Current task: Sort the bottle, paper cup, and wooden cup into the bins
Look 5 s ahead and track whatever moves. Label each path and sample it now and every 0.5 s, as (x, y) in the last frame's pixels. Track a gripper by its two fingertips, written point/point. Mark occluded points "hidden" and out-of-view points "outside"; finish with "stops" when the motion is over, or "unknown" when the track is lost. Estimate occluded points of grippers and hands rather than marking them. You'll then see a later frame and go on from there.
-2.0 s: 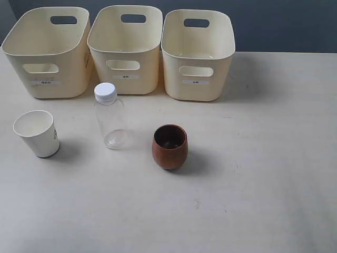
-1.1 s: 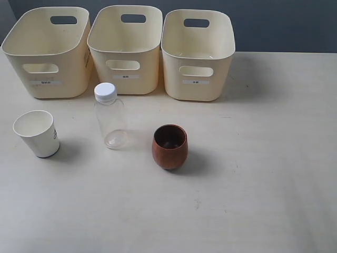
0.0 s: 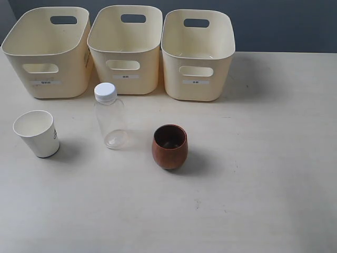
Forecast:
black robot gripper: outside outside outside outside outside outside outside (261, 60)/(260, 50) (179, 96)/(178, 89) (178, 125)/(175, 112) (178, 153)/(173, 136)

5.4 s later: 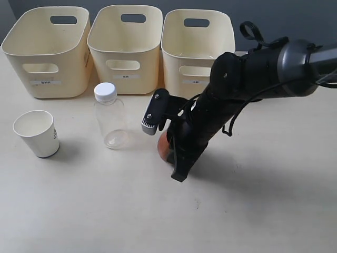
brown wooden cup: (173, 144) (180, 99) (187, 48) (193, 15) (194, 38) (194, 59) (183, 59) (178, 60) stops
black robot gripper: (177, 178)/(171, 157) (178, 131)/(175, 111) (178, 76)/(180, 57) (178, 35)/(184, 20) (177, 35)/(189, 27) (174, 36)/(190, 35) (135, 51)/(145, 48) (113, 80)/(125, 75) (100, 109)/(124, 105) (97, 108)/(121, 105) (104, 106)/(122, 100)

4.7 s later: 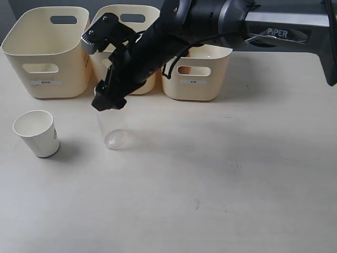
clear plastic bottle with white cap: (111, 116) (112, 117) (112, 118) (97, 83) (39, 24) (41, 3) (45, 19) (52, 38) hidden hidden hidden
black robot gripper: (96, 108)/(120, 105) (104, 107)/(122, 101) (104, 108)/(122, 102) (90, 74)/(110, 71) (28, 26)/(44, 19) (23, 11)/(37, 5) (32, 32)/(46, 25) (31, 19)/(42, 15) (22, 25)/(41, 23) (23, 115)/(47, 109) (34, 148)/(54, 136)

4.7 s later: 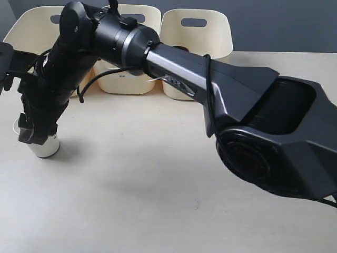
white paper cup: (37, 133) (37, 133) (39, 135) (41, 123) (41, 99) (37, 57) (53, 27) hidden hidden hidden (128, 53)
black robot gripper: (27, 141)/(51, 132) (38, 152)/(56, 139) (45, 155)/(59, 140) (45, 151)/(52, 132) (44, 135)/(47, 111) (40, 98)/(45, 73) (51, 73)/(56, 46) (71, 33)/(81, 14) (80, 37)/(98, 22) (83, 39)/(104, 32) (87, 40)/(108, 38)

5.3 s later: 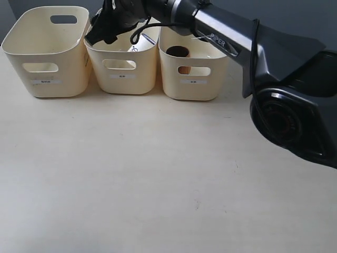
white paper cup: (140, 50) (140, 51) (135, 57) (131, 61) stops
black robot gripper: (88, 43)/(110, 41) (88, 20)/(114, 16) outside outside outside outside outside outside outside outside outside

